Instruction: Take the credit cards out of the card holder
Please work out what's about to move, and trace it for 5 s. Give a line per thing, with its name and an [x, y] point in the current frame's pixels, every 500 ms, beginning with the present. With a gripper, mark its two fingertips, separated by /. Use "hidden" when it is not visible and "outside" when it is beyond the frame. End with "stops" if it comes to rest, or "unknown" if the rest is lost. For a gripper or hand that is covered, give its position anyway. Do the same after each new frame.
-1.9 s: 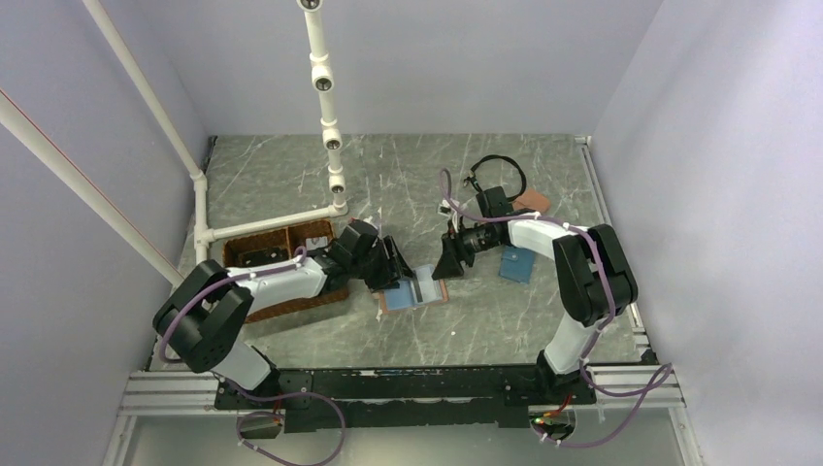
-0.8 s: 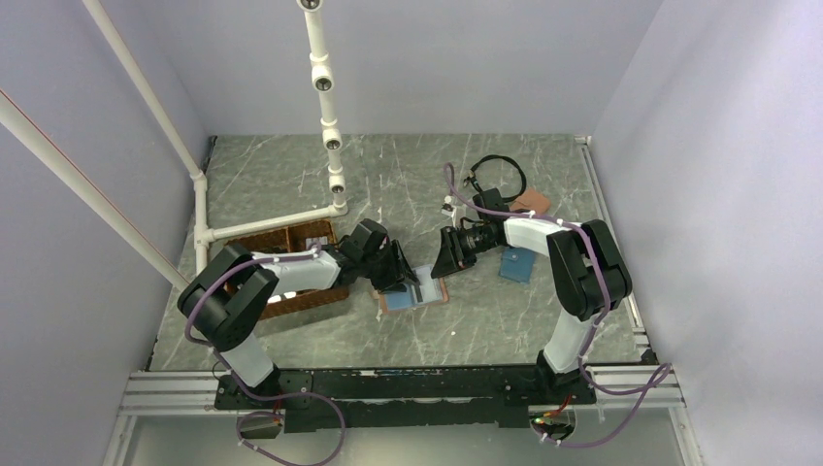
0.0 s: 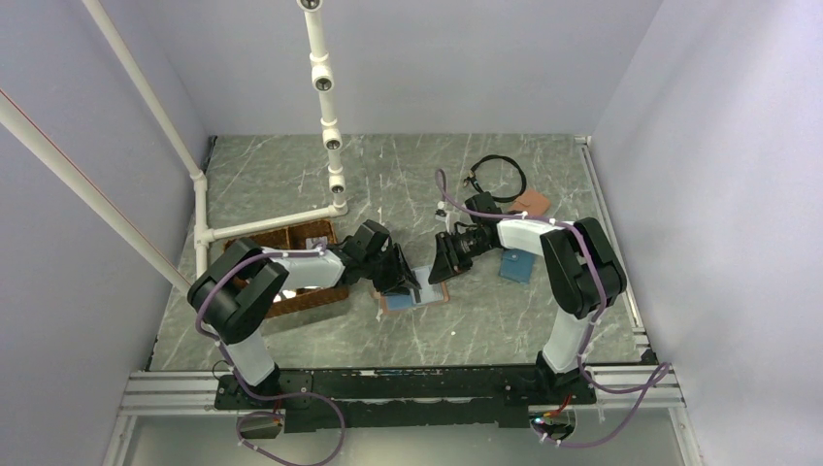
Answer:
robot's left gripper: [409, 292]/[419, 287] [410, 291]/[420, 286] [409, 291]/[416, 286] [409, 290]/[409, 290] [404, 290]/[404, 290] [403, 292]/[403, 292] [402, 293]/[402, 293] [401, 295]/[401, 295] [397, 298]/[398, 297] [396, 299]/[397, 297] [396, 298]/[403, 292]

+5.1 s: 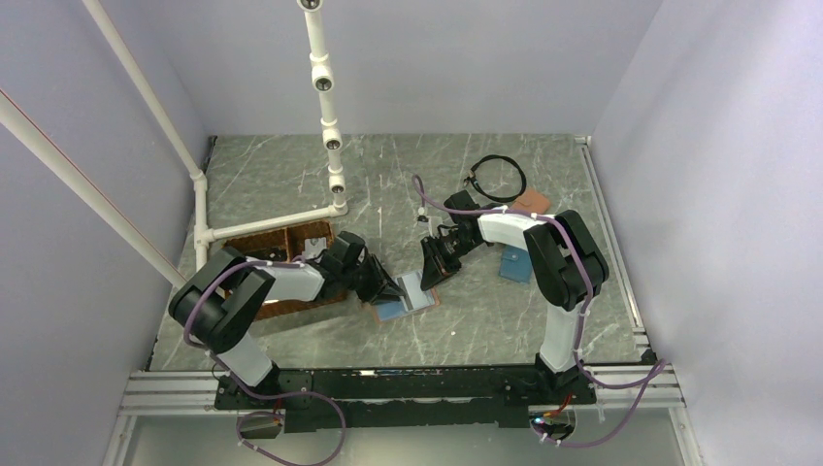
silver card with black stripe: [410, 292] [408, 291] [405, 291] [400, 292] [394, 291] [382, 284] [364, 268] [339, 263] [319, 265] stops
robot's left gripper: [399, 297]/[403, 293] [402, 293]/[402, 293] [395, 293]/[395, 293] [389, 296]/[389, 296] [385, 293]/[385, 293] [376, 282]/[376, 282] [360, 268]/[360, 268] [336, 257]/[336, 257] [318, 256]/[318, 256] [309, 253]/[309, 253] [312, 251]/[312, 251]
robot's right gripper: [423, 288]/[426, 288] [424, 289]/[426, 288] [424, 289]/[427, 288] [425, 289]/[427, 288] [430, 290]/[434, 289] [428, 290]/[436, 286] [435, 290]/[441, 279] [461, 275]/[469, 264] stops

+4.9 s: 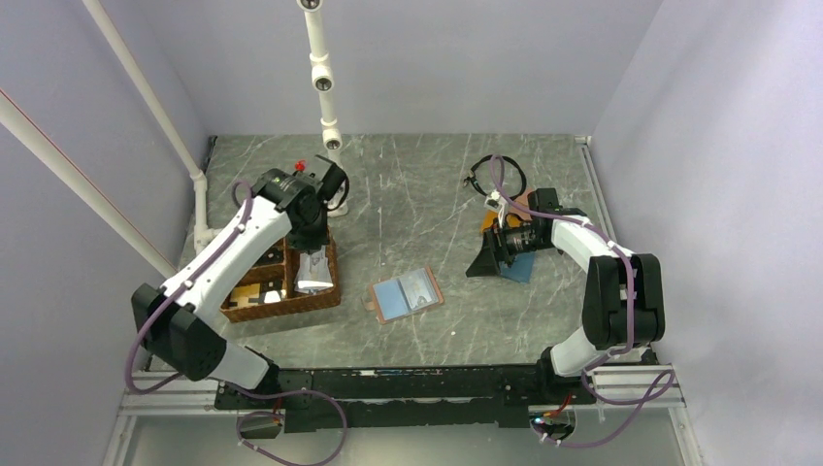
robot's left gripper: [310, 251]/[310, 251] [307, 265]/[307, 265] [297, 265]/[320, 266] [319, 261]/[353, 254] [336, 241]/[367, 232] [316, 227]/[351, 218] [315, 227]/[351, 219] [312, 236]/[347, 226] [312, 244]/[348, 234] [316, 237]/[351, 229] [311, 236]/[346, 227]
robot's right gripper: [467, 273]/[475, 263] [468, 272]/[476, 262] [468, 272]/[477, 262] [469, 273]/[477, 263] [520, 219]/[544, 205] [563, 188]/[602, 185] [558, 191]/[597, 193] [548, 198]/[584, 200] [549, 199]/[585, 202] [550, 193]/[584, 200] [550, 190]/[582, 197]

